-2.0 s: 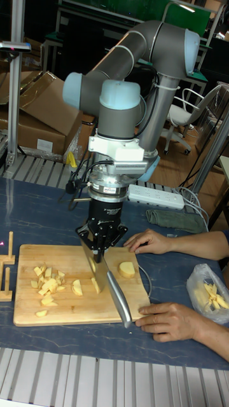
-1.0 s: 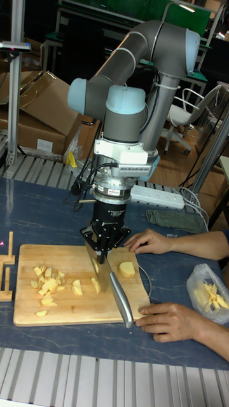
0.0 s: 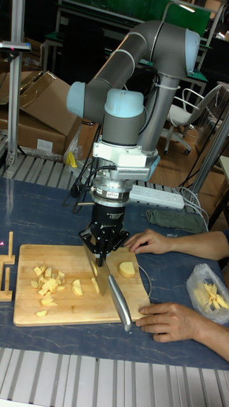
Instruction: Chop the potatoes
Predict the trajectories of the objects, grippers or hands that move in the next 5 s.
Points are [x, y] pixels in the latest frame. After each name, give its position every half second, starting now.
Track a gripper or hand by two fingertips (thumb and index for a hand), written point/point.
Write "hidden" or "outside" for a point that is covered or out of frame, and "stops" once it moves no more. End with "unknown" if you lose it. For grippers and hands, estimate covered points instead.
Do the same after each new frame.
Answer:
steel cleaver: [106, 279] [106, 281] [106, 287] [105, 285] [104, 276] [106, 279] [108, 282] [109, 285] [109, 288] [109, 291] [107, 285]
small potato slice: [94, 268] [94, 270] [94, 276] [94, 274] [92, 265] [94, 268] [96, 270] [97, 273] [97, 276] [97, 278] [95, 272]
half-moon potato slice: [95, 285] [95, 286] [93, 286] [91, 286] [91, 286] [91, 286] [91, 286] [91, 286] [91, 286] [91, 286] [92, 279]
black two-finger gripper: [98, 266]/[101, 266] [98, 268]/[101, 268] [99, 274]/[101, 273] [98, 272]/[101, 271] [97, 263]/[99, 263] [98, 265]/[101, 265] [100, 268]/[103, 268] [101, 271]/[104, 271] [101, 274]/[104, 274] [101, 278]/[104, 278] [99, 272]/[102, 271]

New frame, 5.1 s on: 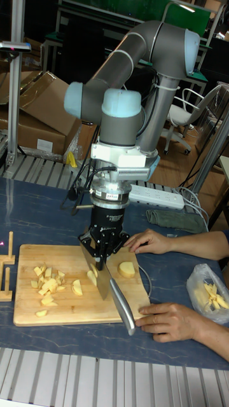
steel cleaver: [107, 284] [108, 283] [109, 282] [111, 282] [111, 282] [112, 283] [111, 283] [110, 284] [109, 283] [107, 282] [109, 280]
small potato slice: [94, 270] [95, 269] [97, 268] [98, 268] [98, 268] [99, 269] [98, 269] [97, 269] [95, 268] [93, 267] [94, 265]
black two-finger gripper: [99, 270]/[102, 270] [100, 269]/[103, 269] [101, 268]/[104, 268] [103, 268]/[106, 267] [103, 268]/[106, 268] [103, 269]/[106, 268] [103, 269]/[106, 269] [102, 269]/[104, 269] [100, 268]/[103, 268] [99, 267]/[102, 267] [100, 265]/[103, 265]
hand on the right: [151, 306]/[139, 311] [138, 299]/[129, 299] [125, 292]/[118, 288] [113, 284]/[108, 277] [109, 281]/[99, 272] [106, 278]/[89, 268] [111, 284]/[104, 276] [112, 285]/[107, 277] [111, 288]/[105, 281] [111, 292]/[103, 286] [110, 293]/[102, 283]

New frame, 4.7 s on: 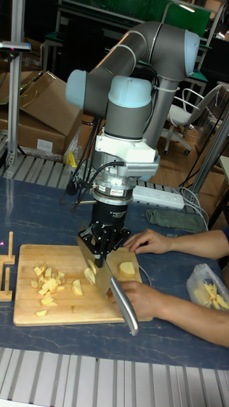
steel cleaver: [107, 281] [110, 279] [114, 276] [117, 274] [120, 277] [122, 280] [117, 286] [114, 291] [113, 295] [113, 298] [113, 298]
small potato slice: [92, 267] [96, 264] [99, 261] [103, 258] [106, 261] [109, 264] [107, 269] [105, 272] [105, 277] [104, 280] [105, 280]
half-moon potato slice: [89, 276] hidden hidden hidden hidden [75, 269] stops
black two-finger gripper: [98, 267]/[101, 267] [102, 264]/[105, 264] [105, 261]/[108, 261] [108, 260]/[111, 259] [111, 263]/[114, 262] [114, 265]/[117, 265] [110, 271]/[113, 271] [108, 275]/[111, 275] [107, 279]/[110, 279] [107, 282]/[110, 282] [108, 283]/[110, 283]
hand on the right: [111, 293]/[103, 286] [110, 293]/[102, 280] [109, 293]/[101, 274] [112, 294]/[103, 273] [130, 303]/[121, 290] [148, 311]/[139, 307] [153, 311]/[142, 312] stops

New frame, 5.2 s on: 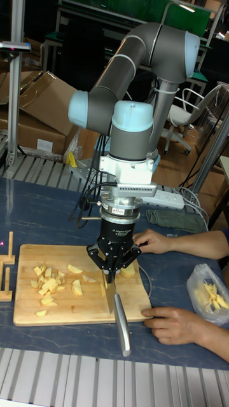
steel cleaver: [113, 299] [113, 299] [113, 299] [113, 299] [113, 298] [114, 296] [114, 294] [111, 289] [107, 282] [111, 280] [112, 282]
potato chunk: [104, 290] [104, 290] [104, 290] [104, 290] [105, 290] [105, 289] [105, 288] [103, 286] [101, 283] [104, 282] [105, 283]
small potato slice: [105, 281] [104, 281] [104, 281] [104, 282] [104, 282] [104, 281] [104, 281] [100, 276] [96, 268] [100, 266] [102, 267]
black two-finger gripper: [108, 283]/[111, 283] [107, 284]/[110, 283] [107, 284]/[110, 283] [107, 284]/[110, 283] [107, 283]/[110, 283] [107, 282]/[110, 282] [107, 281]/[110, 281] [104, 275]/[107, 275] [101, 268]/[103, 267] [104, 266]/[107, 265] [106, 267]/[109, 267]

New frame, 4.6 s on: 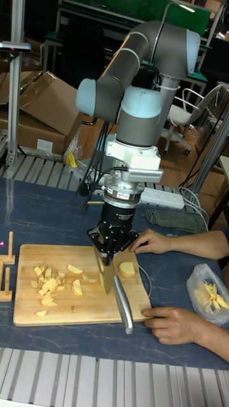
steel cleaver: [111, 280] [112, 282] [113, 285] [113, 285] [110, 280] [110, 278] [114, 278] [115, 281] [116, 284] [116, 285] [115, 284]
potato chunk: [104, 281] [105, 283] [105, 285] stops
small potato slice: [101, 265] [102, 267] [103, 270] [102, 271] [99, 267] [99, 264] [103, 264] [104, 267] [105, 269] [105, 271] [103, 270]
black two-finger gripper: [105, 265]/[108, 265] [106, 268]/[109, 268] [106, 270]/[109, 270] [106, 272]/[109, 271] [103, 267]/[106, 267] [103, 264]/[106, 264] [108, 264]/[111, 264] [109, 267]/[111, 267] [109, 270]/[112, 269] [109, 271]/[112, 271] [108, 270]/[110, 270]

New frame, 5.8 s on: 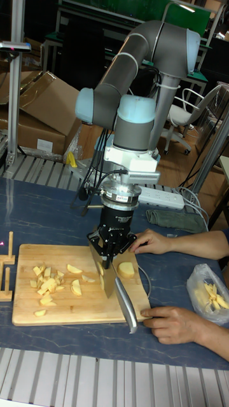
steel cleaver: [112, 282] [115, 282] [117, 283] [118, 283] [118, 284] [117, 285] [116, 286] [115, 285] [109, 278] [111, 278] [120, 284]
small potato slice: [101, 269] [103, 269] [106, 269] [106, 270] [106, 271] [106, 273] [105, 274] [103, 273] [97, 265] [98, 264] [107, 270]
black two-finger gripper: [105, 269]/[108, 268] [107, 269]/[110, 269] [110, 269]/[112, 269] [110, 270]/[113, 269] [110, 271]/[113, 271] [110, 272]/[113, 272] [109, 274]/[112, 273] [107, 273]/[110, 272] [102, 265]/[104, 265] [103, 264]/[106, 264] [112, 271]/[115, 270]

